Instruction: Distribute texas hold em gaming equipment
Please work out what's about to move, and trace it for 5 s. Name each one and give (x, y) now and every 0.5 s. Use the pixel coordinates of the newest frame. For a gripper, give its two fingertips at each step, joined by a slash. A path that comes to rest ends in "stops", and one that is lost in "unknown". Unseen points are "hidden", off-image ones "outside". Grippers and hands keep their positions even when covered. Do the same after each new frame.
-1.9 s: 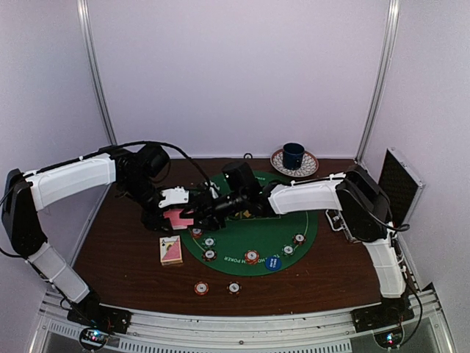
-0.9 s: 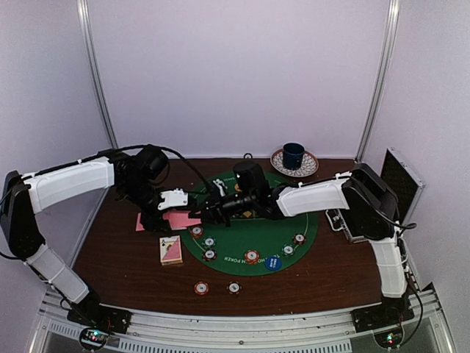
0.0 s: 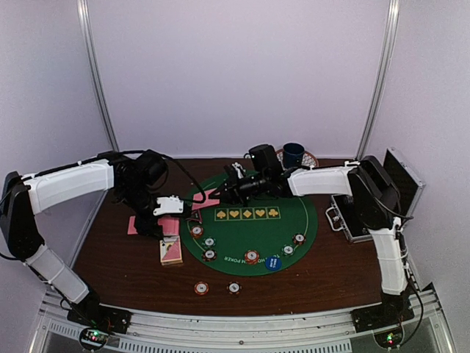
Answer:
red-backed playing card: (206, 199) (198, 210) (198, 208) (198, 208) (198, 208) (198, 208) (198, 208) hidden (198, 208) (198, 208) hidden
red-backed playing card: (164, 226) (163, 226) (162, 227) (162, 227) (166, 222) (165, 219) stops
robot's right gripper: (209, 199)/(209, 199) (203, 208)/(203, 208) (200, 203)/(210, 209) (212, 211)/(226, 218) (185, 214)/(197, 226) (175, 212)/(186, 226) (171, 209)/(178, 225) (169, 211)/(175, 229) (165, 208)/(170, 227) (158, 212)/(164, 229) (158, 217)/(165, 231)

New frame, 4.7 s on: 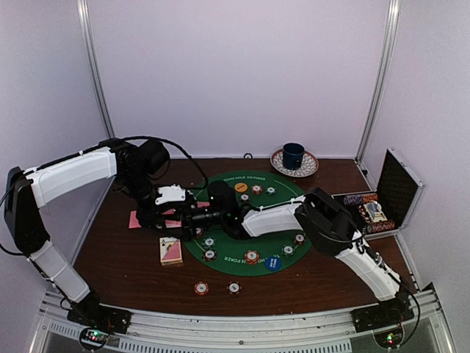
red-backed playing card: (167, 217) (166, 217) (166, 218) (166, 218) (166, 218) (167, 218) (170, 218) (170, 218) (171, 218) (174, 219) (183, 215)
robot's right gripper: (157, 216)/(164, 232) (162, 217)/(169, 229) (168, 216)/(176, 228) (159, 215)/(166, 230) (156, 220)/(164, 232) (163, 219)/(170, 230) (168, 219)/(175, 229) (173, 215)/(177, 225) (176, 214)/(179, 221) (182, 220)/(183, 222) (189, 215)/(189, 215)

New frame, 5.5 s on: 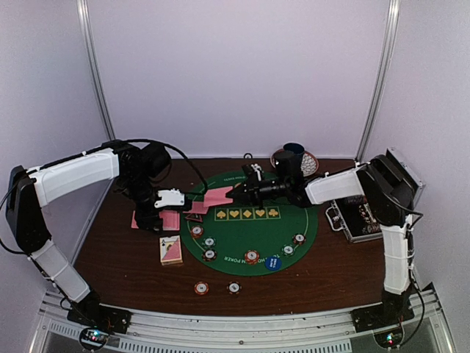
red-backed playing card: (218, 196) (255, 177) (255, 190) stops
robot's right gripper: (228, 196)/(228, 196) (260, 176)/(260, 176) (261, 185)/(270, 191) (261, 178)/(283, 185) (253, 214)/(278, 213) (255, 210)/(282, 209) (243, 200)/(264, 209) (199, 211)/(213, 226) (185, 206)/(195, 222) (173, 206)/(181, 225) (161, 209)/(169, 228)

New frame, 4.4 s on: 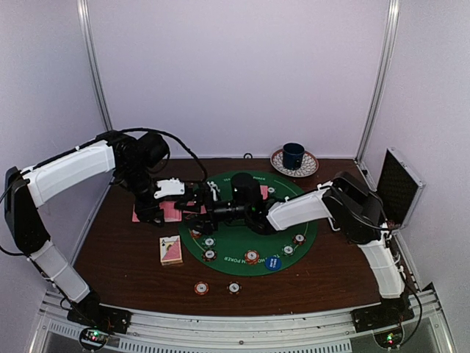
red-backed playing card: (167, 211) (167, 211) (167, 211) (167, 212) (167, 213) (167, 214) (166, 215) (167, 215) (174, 214) (175, 214) (179, 212)
robot's right gripper: (175, 207)/(183, 225) (163, 208)/(171, 227) (156, 209)/(163, 228) (155, 212)/(164, 228) (163, 212)/(173, 225) (153, 211)/(160, 227) (155, 213)/(163, 227) (163, 214)/(170, 224) (172, 213)/(178, 222) (179, 211)/(182, 217) (182, 211)/(182, 211)

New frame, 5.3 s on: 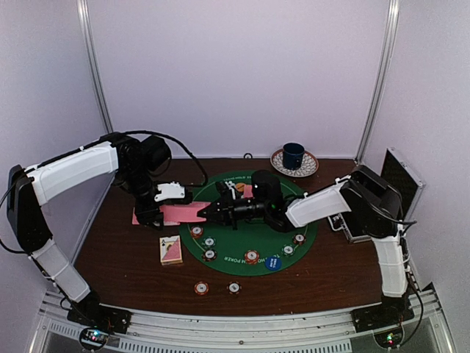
red-backed playing card: (190, 213) (230, 224) (271, 235) (273, 241) stops
robot's right gripper: (199, 214)/(199, 215) (264, 205)/(264, 205) (279, 234)/(279, 234) (281, 226)/(292, 229) (239, 205)/(253, 214) (190, 211)/(201, 224) (171, 208)/(182, 223) (159, 206)/(168, 225) (152, 207)/(160, 226) (154, 214)/(164, 229) (163, 214)/(172, 226)

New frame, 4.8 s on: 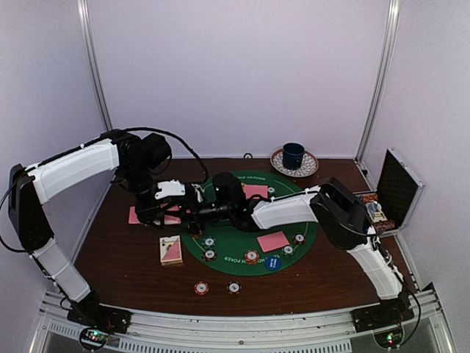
red-backed playing card: (166, 214) (165, 214) (166, 213) (169, 213) (170, 214) (170, 214) (170, 213) (179, 213) (194, 195) (195, 190) (196, 206)
robot's right gripper: (162, 213)/(171, 227) (167, 213)/(175, 225) (165, 207)/(171, 224) (169, 213)/(173, 224) (177, 212)/(180, 220) (179, 211)/(180, 215) (178, 211)/(178, 211) (189, 211)/(189, 211) (209, 194)/(209, 194) (204, 192)/(204, 192) (206, 203)/(209, 206)

